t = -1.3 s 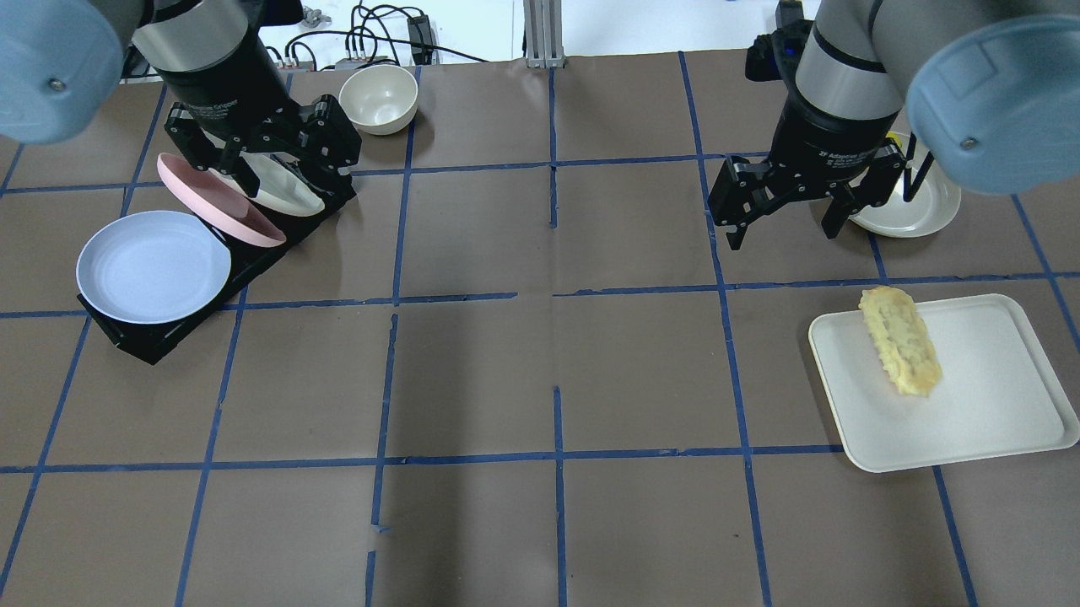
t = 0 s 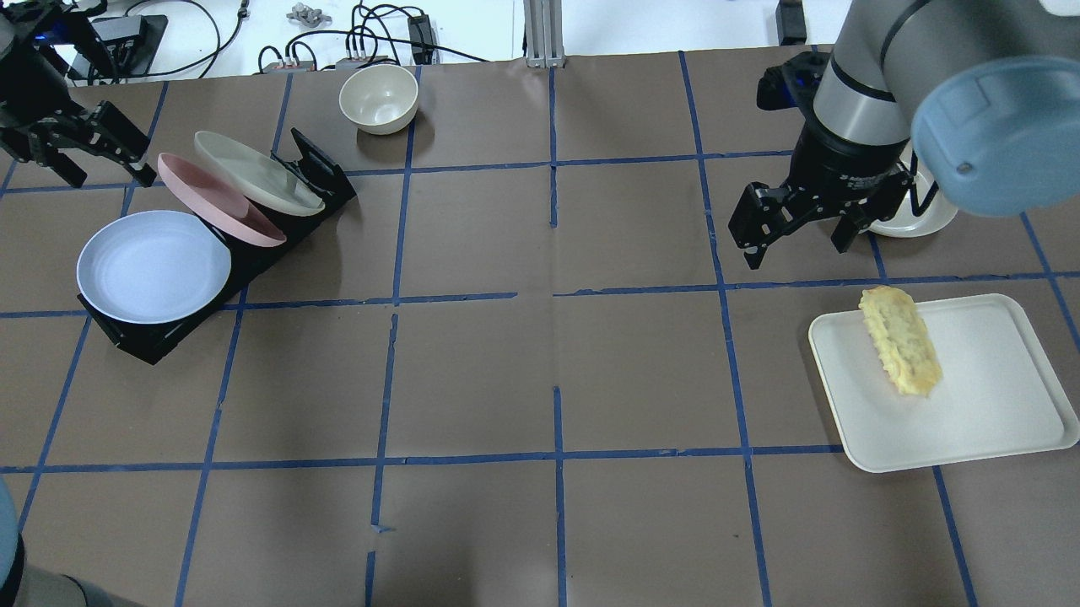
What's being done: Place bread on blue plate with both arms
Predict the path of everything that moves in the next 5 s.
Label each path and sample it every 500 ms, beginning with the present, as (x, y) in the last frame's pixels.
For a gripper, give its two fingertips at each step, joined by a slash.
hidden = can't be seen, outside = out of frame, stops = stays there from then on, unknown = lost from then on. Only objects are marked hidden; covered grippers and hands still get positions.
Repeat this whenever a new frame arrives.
blue plate: (154, 266) (154, 266) (154, 266) (154, 266) (156, 266) (151, 260) (118, 253) (78, 246) (134, 249) (307, 262) (480, 274)
yellow bread: (901, 341) (901, 341) (901, 341) (901, 341) (899, 341) (905, 333) (895, 314) (878, 293) (863, 284) (850, 289) (837, 294)
robot's left gripper: (85, 183)/(149, 182) (40, 197)/(91, 199) (67, 220)/(110, 219) (93, 244)/(128, 239) (104, 254)/(128, 250) (107, 248)/(109, 248) (54, 239)/(57, 238) outside (30, 183)/(33, 183) (267, 174)/(271, 175) (441, 234)/(445, 235)
robot's right gripper: (755, 263)/(835, 249) (834, 292)/(900, 270) (877, 330)/(936, 306) (879, 346)/(934, 324) (872, 356)/(924, 336) (888, 345)/(922, 333) (903, 312)/(929, 305) (879, 282)/(909, 277) (833, 288)/(865, 284) (823, 293)/(855, 289) (819, 295)/(851, 291)

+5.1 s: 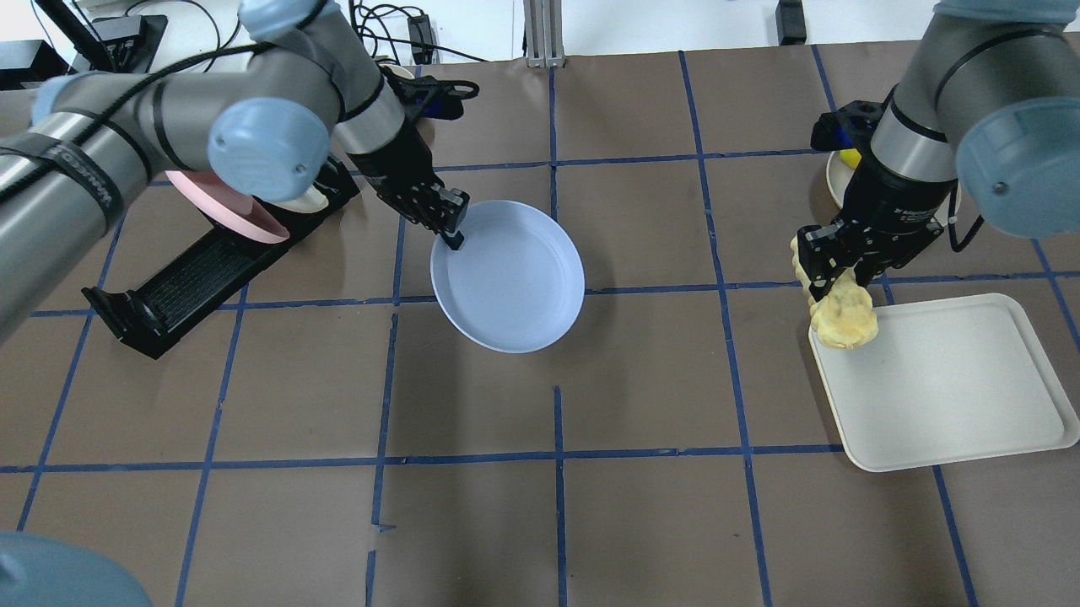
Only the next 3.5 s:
blue plate: (508, 277) (560, 298) (574, 313) stops
yellow bread: (835, 295) (689, 302) (608, 303) (588, 299) (580, 305) (582, 314) stops
robot's left gripper: (456, 243)/(460, 244) (515, 269)/(518, 270) (515, 269)/(533, 274) (448, 225)/(500, 235) (337, 218)/(400, 230) (254, 200)/(332, 212) (227, 188)/(311, 192) (220, 185)/(305, 187)
robot's right gripper: (815, 296)/(847, 292) (683, 297)/(716, 293) (596, 300)/(626, 295) (577, 286)/(606, 281) (560, 298)/(606, 290) (563, 284)/(624, 273) (630, 250)/(695, 243) (741, 237)/(821, 231)

